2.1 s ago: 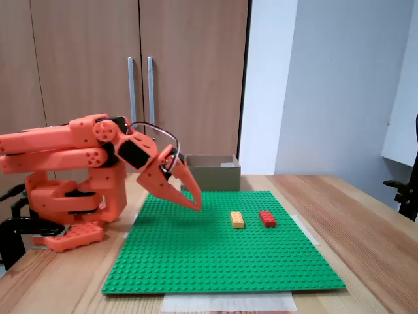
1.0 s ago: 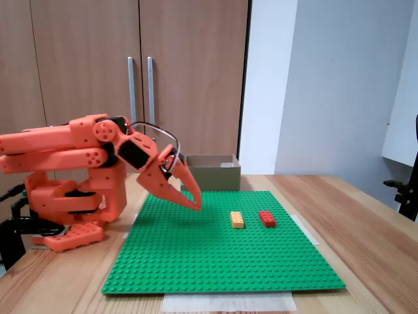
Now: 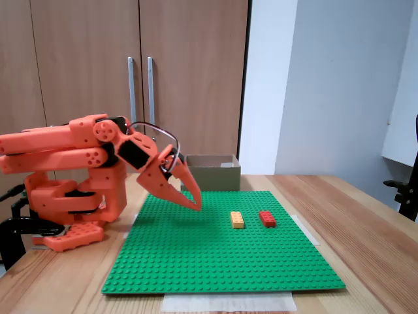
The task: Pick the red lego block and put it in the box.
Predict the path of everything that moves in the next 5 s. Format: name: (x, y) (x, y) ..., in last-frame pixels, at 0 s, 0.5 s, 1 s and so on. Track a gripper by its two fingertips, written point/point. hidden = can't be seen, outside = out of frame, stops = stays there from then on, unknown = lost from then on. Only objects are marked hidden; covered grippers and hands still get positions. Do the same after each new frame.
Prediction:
gripper: (198, 215)/(198, 215) (198, 215)/(198, 215) (198, 215)/(198, 215) (196, 215)/(196, 215) (200, 193)/(200, 193) (220, 183)/(220, 182) (245, 184)/(247, 182) (248, 197)/(257, 193) (256, 198)/(272, 193) (260, 213)/(275, 209) (259, 224)/(275, 220)

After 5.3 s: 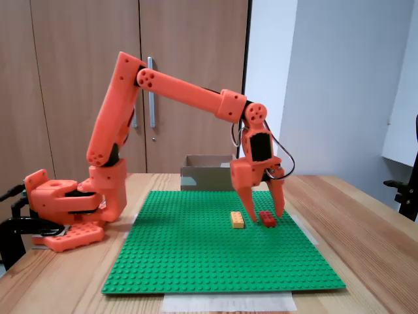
red lego block: (267, 218) (267, 219) (265, 219) (263, 219) (251, 188) (237, 152) (222, 142) (206, 140) (212, 156) hidden hidden
gripper: (257, 224)/(276, 220) (257, 226)/(278, 222) (256, 225)/(269, 223) (256, 225)/(263, 223) (258, 190)/(265, 187) (234, 156)/(241, 153) (221, 131)/(226, 128) (204, 142)/(207, 140) (208, 159)/(212, 157) (209, 175)/(212, 173) (205, 181)/(208, 179)

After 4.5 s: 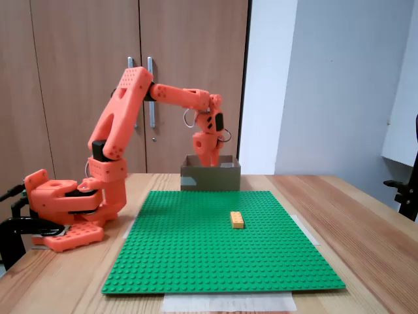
gripper: (209, 175)/(212, 173) (205, 181)/(208, 179) (209, 172)/(214, 169) (215, 132)/(220, 127) (230, 95)/(234, 90) (232, 99)/(234, 97) (222, 155)/(222, 155) (212, 186)/(212, 186) (203, 210)/(203, 210) (200, 214)/(200, 214) (200, 214)/(200, 214)

